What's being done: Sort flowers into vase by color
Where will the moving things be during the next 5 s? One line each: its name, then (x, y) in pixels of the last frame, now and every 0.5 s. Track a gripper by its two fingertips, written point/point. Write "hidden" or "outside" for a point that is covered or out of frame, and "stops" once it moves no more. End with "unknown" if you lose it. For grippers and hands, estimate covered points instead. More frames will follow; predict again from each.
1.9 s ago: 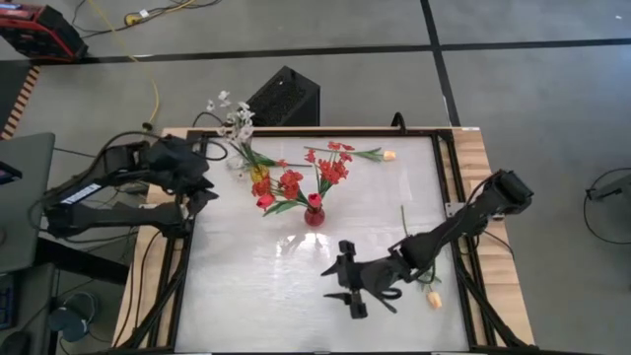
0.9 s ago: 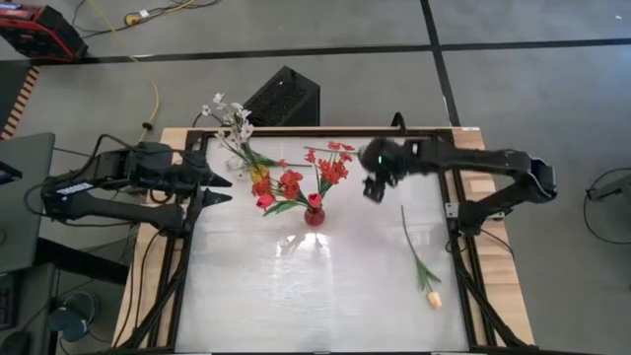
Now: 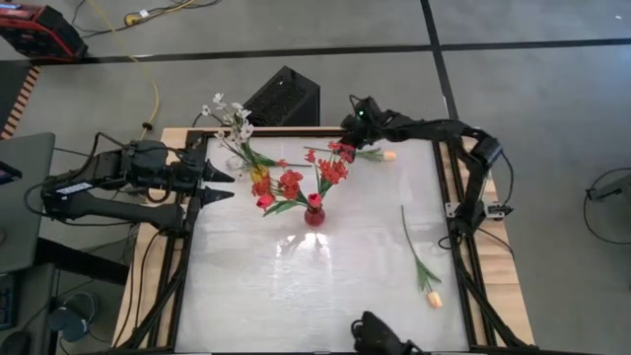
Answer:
robot's left gripper: (234, 180)/(234, 193) (237, 174)/(236, 188) (237, 174)/(236, 188) (225, 164)/(227, 177) (208, 127)/(215, 139) (221, 81)/(230, 91) (218, 62)/(228, 66) (230, 82)/(239, 86) (247, 110)/(254, 115) (261, 128)/(263, 137) (262, 146)/(261, 155)
robot's right gripper: (332, 152)/(337, 144) (315, 167)/(318, 155) (308, 168)/(311, 157) (307, 168)/(310, 156) (308, 168)/(311, 157) (309, 172)/(311, 161) stops

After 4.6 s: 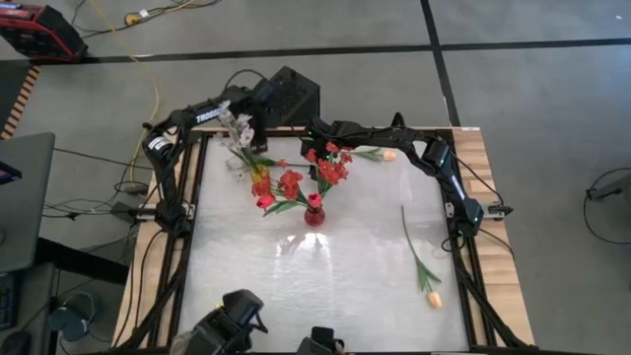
white flower bunch: (262, 162) (262, 162) (262, 162) (260, 154) (257, 146) (250, 130) (241, 109) (231, 84) (238, 97) (246, 134) (249, 193)
robot's left gripper: (260, 136)/(262, 144) (262, 147)/(261, 156) (259, 151)/(258, 160) (259, 153)/(258, 159) (260, 147)/(260, 147) (254, 127)/(254, 127) (240, 93)/(240, 93) (228, 65)/(228, 65) (237, 80)/(237, 80) (248, 123)/(248, 123) (253, 196)/(253, 196)
robot's right gripper: (309, 174)/(311, 163) (309, 174)/(311, 163) (309, 175)/(311, 163) (309, 175)/(311, 163) (314, 168)/(315, 156) (322, 162)/(324, 150) (324, 164)/(325, 152) (331, 149)/(335, 135) (338, 132)/(342, 115) (341, 139)/(345, 120) (338, 176)/(337, 156)

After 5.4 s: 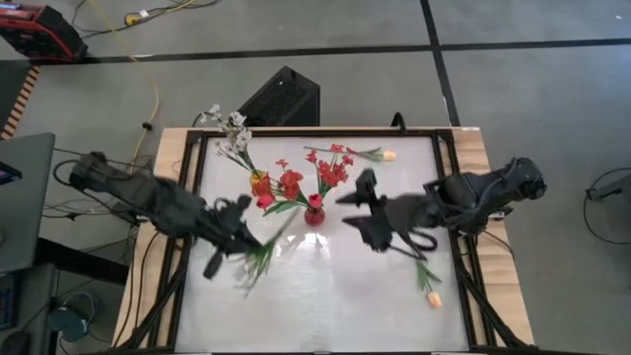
white flower bunch: (262, 256) (273, 283) (282, 305) (288, 316) (288, 316) (293, 319) (309, 326) (295, 303) (281, 279) (275, 265) (284, 253)
robot's left gripper: (265, 251)/(265, 251) (275, 276)/(275, 276) (282, 305)/(282, 305) (287, 308)/(287, 308) (288, 307)/(288, 307) (290, 303)/(290, 309) (291, 287)/(287, 299) (300, 278)/(296, 292) (305, 263)/(304, 277) (307, 257)/(306, 271) (307, 261)/(307, 261)
robot's right gripper: (343, 219)/(337, 201) (358, 274)/(348, 261) (343, 296)/(335, 283) (317, 287)/(308, 276) (313, 279)/(311, 276) (321, 286)/(320, 285) (335, 297)/(334, 295) (334, 300)/(333, 298) (307, 273)/(307, 271) (304, 264)/(304, 262) (304, 267)/(304, 258)

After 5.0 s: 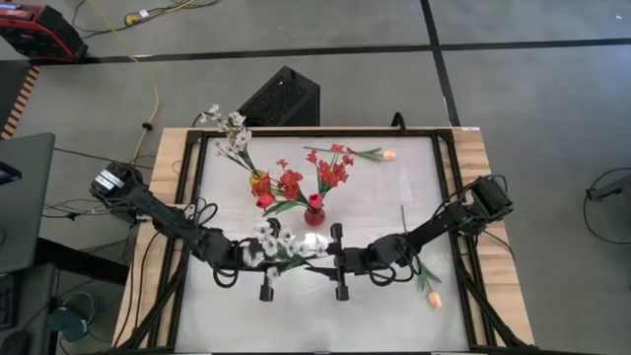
white flower bunch: (284, 253) (268, 233) (235, 196) (219, 168) (229, 145) (247, 141) (255, 140) stops
robot's left gripper: (307, 261)/(307, 261) (292, 243)/(292, 243) (261, 205)/(261, 205) (251, 179)/(251, 179) (254, 150)/(254, 150) (261, 148)/(261, 148) (262, 151)/(262, 151) (262, 154)/(262, 154) (261, 156)/(261, 156) (262, 159)/(262, 159) (260, 163)/(260, 163)
robot's right gripper: (304, 267)/(304, 258) (305, 272)/(304, 254) (312, 268)/(311, 250) (311, 262)/(310, 245) (312, 261)/(311, 245) (312, 260)/(311, 244) (314, 261)/(313, 245) stops

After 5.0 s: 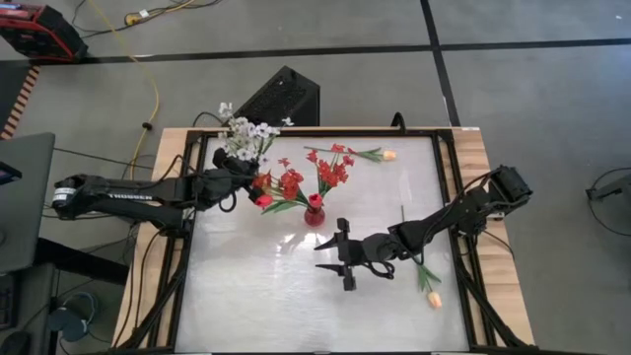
white flower bunch: (252, 144) (251, 152) (249, 161) (249, 164) (248, 167) (247, 170) stops
peach tulip: (422, 268) (422, 268) (422, 268) (422, 268) (422, 268) (422, 268) (422, 268) (422, 268) (422, 268) (422, 268) (410, 276)
robot's left gripper: (260, 163)/(260, 163) (261, 168)/(261, 168) (261, 169)/(264, 173) (255, 171)/(259, 177) (249, 178)/(253, 185) (242, 193)/(245, 199) (238, 214)/(240, 221) (237, 234)/(236, 243) (242, 244)/(241, 253) stops
robot's right gripper: (316, 265)/(315, 249) (316, 267)/(315, 250) (316, 267)/(315, 250) (316, 266)/(315, 250) (317, 265)/(317, 249) (351, 246)/(351, 231) (381, 267)/(372, 254) (397, 266)/(387, 255) (417, 259)/(404, 256) (419, 255)/(408, 254) (413, 264)/(413, 264)

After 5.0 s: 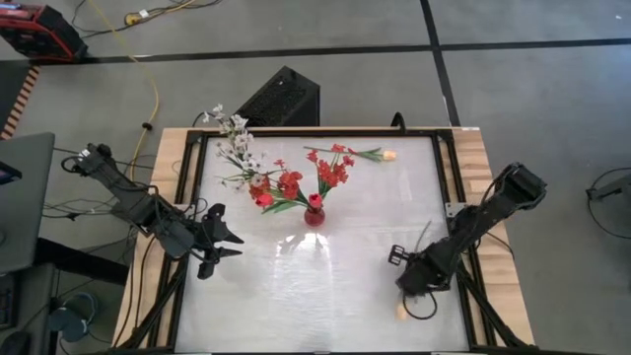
peach tulip: (410, 276) (377, 290) (350, 291) (304, 289) (296, 288) (289, 287) (278, 279) (254, 245) (232, 212) (203, 178) (185, 152)
robot's left gripper: (243, 244)/(242, 253) (249, 251)/(246, 261) (257, 277)/(252, 287) (284, 284)/(281, 294) (293, 285)/(291, 295) (291, 292)/(290, 297) (290, 294)/(290, 294) (268, 267)/(268, 267) (245, 214)/(245, 214) (223, 184)/(223, 184) (205, 162)/(205, 162)
robot's right gripper: (413, 264)/(413, 264) (382, 282)/(382, 282) (344, 290)/(344, 289) (303, 288)/(303, 288) (288, 295)/(288, 295) (286, 289)/(286, 289) (288, 294)/(286, 286) (312, 296)/(307, 276) (319, 302)/(313, 281) (318, 299)/(313, 279) (315, 293)/(311, 273)

